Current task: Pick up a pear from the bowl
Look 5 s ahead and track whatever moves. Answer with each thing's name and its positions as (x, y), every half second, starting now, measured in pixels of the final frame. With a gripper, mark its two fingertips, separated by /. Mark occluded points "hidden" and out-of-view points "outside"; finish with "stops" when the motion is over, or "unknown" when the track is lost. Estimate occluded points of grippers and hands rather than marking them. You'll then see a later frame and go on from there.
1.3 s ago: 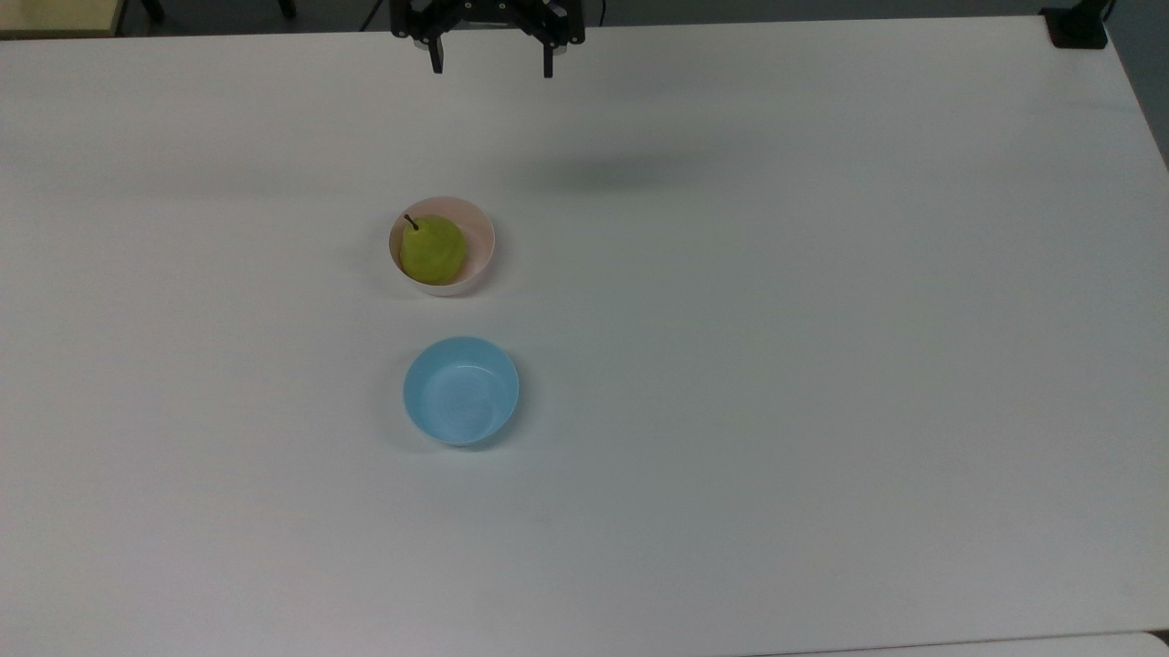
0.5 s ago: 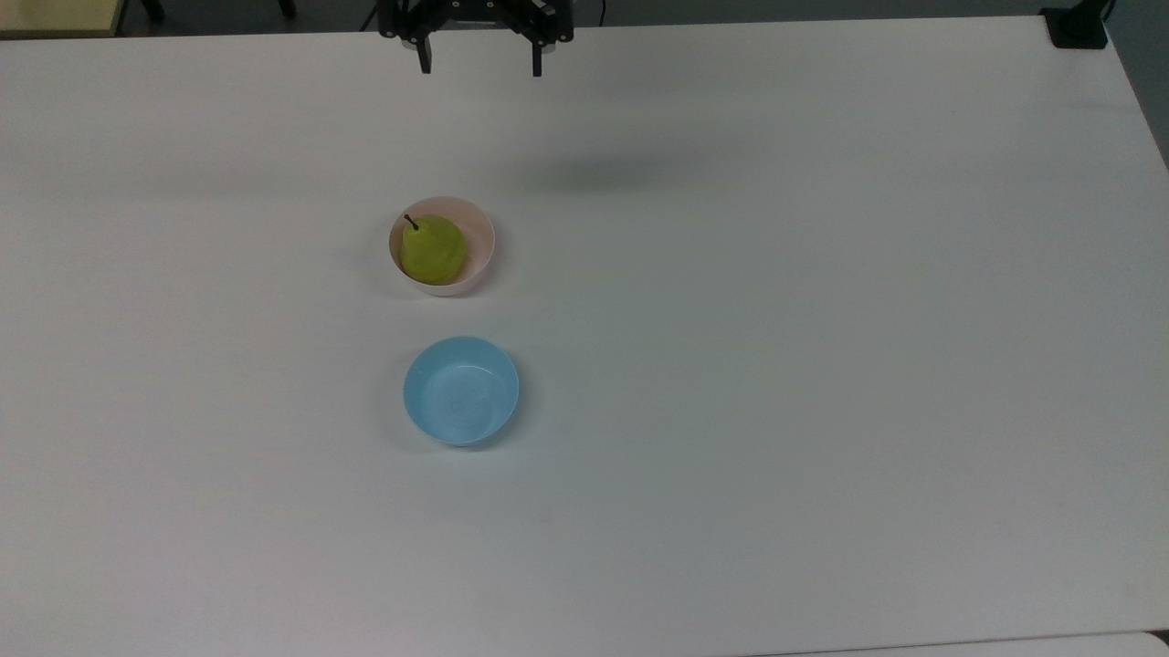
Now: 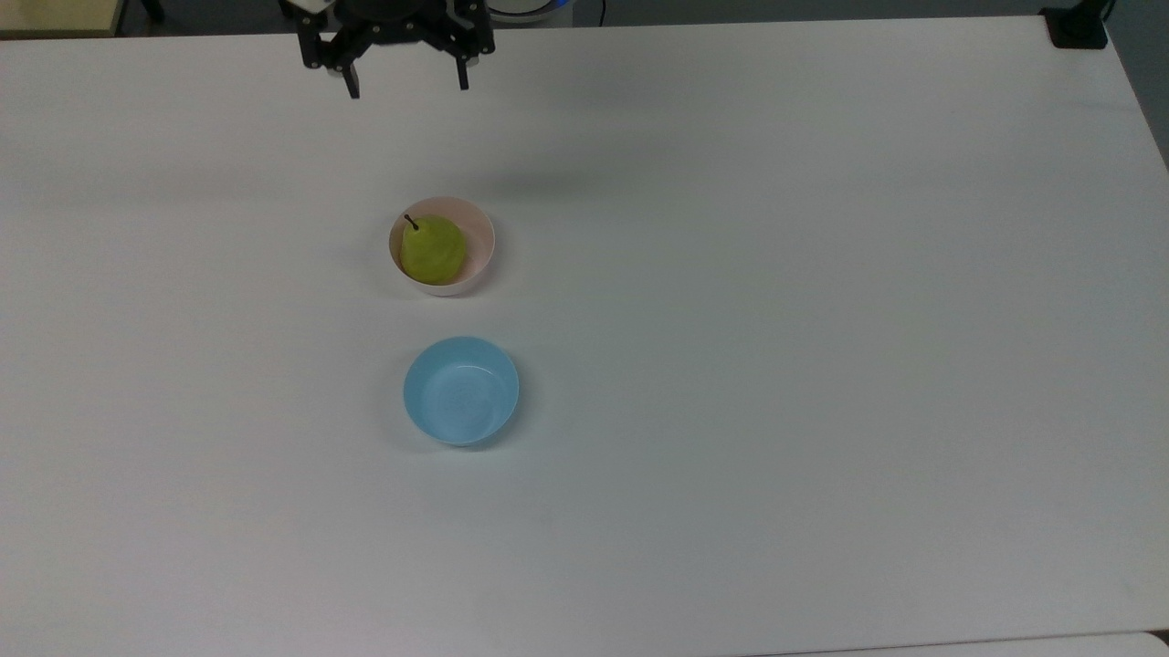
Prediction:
green pear: (433, 250) (433, 250) (433, 250) (433, 250) (434, 250) (430, 236) (389, 210) (303, 207) (250, 244) (243, 253) (243, 254)
black robot gripper: (354, 97)/(464, 89) (355, 169)/(453, 160) (371, 213)/(455, 204) (391, 239)/(465, 231) (403, 249)/(469, 242) (399, 238)/(464, 232) (355, 211)/(424, 207) (266, 206)/(339, 208) (213, 241)/(283, 245) (192, 244)/(279, 248) (288, 212)/(388, 219)

